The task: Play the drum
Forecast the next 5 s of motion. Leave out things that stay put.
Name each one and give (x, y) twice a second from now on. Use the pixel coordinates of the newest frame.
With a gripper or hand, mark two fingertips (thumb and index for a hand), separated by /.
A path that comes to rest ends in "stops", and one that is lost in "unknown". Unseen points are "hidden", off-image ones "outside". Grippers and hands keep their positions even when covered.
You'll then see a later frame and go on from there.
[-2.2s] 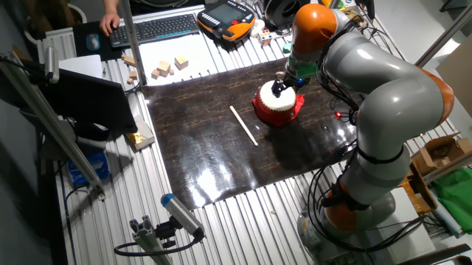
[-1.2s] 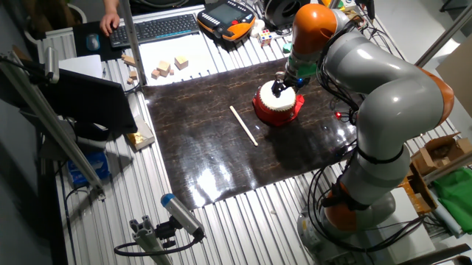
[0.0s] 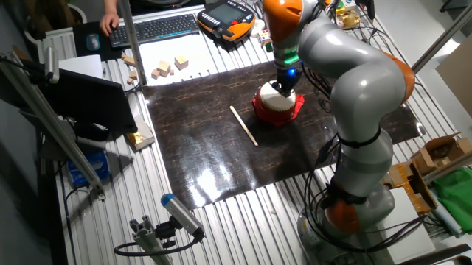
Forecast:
gripper: (285, 95)/(285, 95) (285, 95)/(285, 95) (285, 95)/(285, 95) (285, 95)/(285, 95) (285, 95)/(285, 95) (273, 94)/(276, 93) (255, 101)/(264, 97) (244, 107)/(253, 103) (240, 112)/(249, 109) (236, 116)/(245, 112) (235, 117)/(244, 113)

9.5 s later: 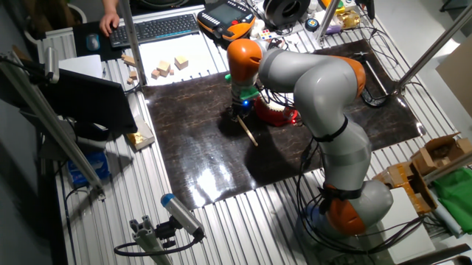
wooden drumstick: (244, 126) (245, 125) (246, 123) (247, 122) (249, 119) (252, 116) (254, 114) (254, 114) (254, 112) (255, 103) (259, 92)
gripper: (234, 119)/(240, 116) (236, 118)/(239, 117) (236, 118)/(239, 117) (238, 114)/(241, 113) (243, 109)/(246, 108) (247, 105)/(249, 104) (247, 105)/(249, 104) (247, 105)/(249, 104) (247, 105)/(249, 104) (246, 97)/(249, 96) (249, 85)/(252, 84)

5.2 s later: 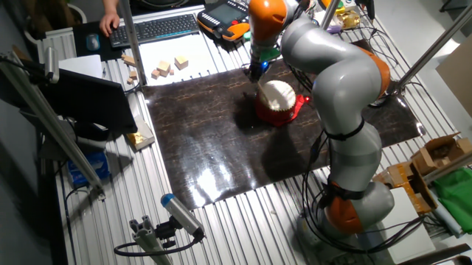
wooden drumstick: (262, 88) (267, 85) (271, 82) stops
gripper: (252, 81)/(254, 80) (258, 76)/(261, 74) (261, 74)/(264, 73) stops

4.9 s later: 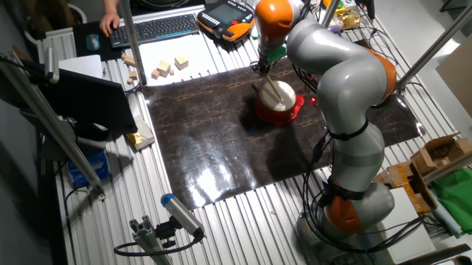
wooden drumstick: (271, 81) (267, 83) (264, 85) (260, 88) (253, 96) (247, 104) (245, 109) (243, 113) (242, 116) stops
gripper: (262, 73)/(264, 72) (261, 73)/(263, 72) (257, 73)/(260, 72) (250, 78)/(253, 77) (242, 88)/(245, 87) (240, 95)/(243, 94) (238, 99)/(241, 98) (236, 103)/(239, 102) (236, 107)/(238, 106) (236, 109)/(238, 108) (235, 111)/(238, 110)

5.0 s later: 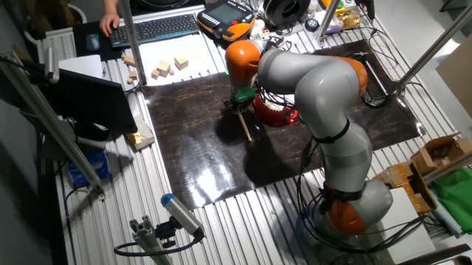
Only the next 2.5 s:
human hand: (115, 27)/(110, 34) (115, 27)/(110, 34) (115, 27)/(110, 34) (115, 27)/(110, 34) (117, 24)/(111, 31) (168, 15)/(169, 22)
gripper: (236, 110)/(238, 109) (235, 110)/(239, 109) (234, 108)/(241, 106) (241, 104)/(241, 104) (246, 99)/(246, 99) (253, 92)/(253, 92)

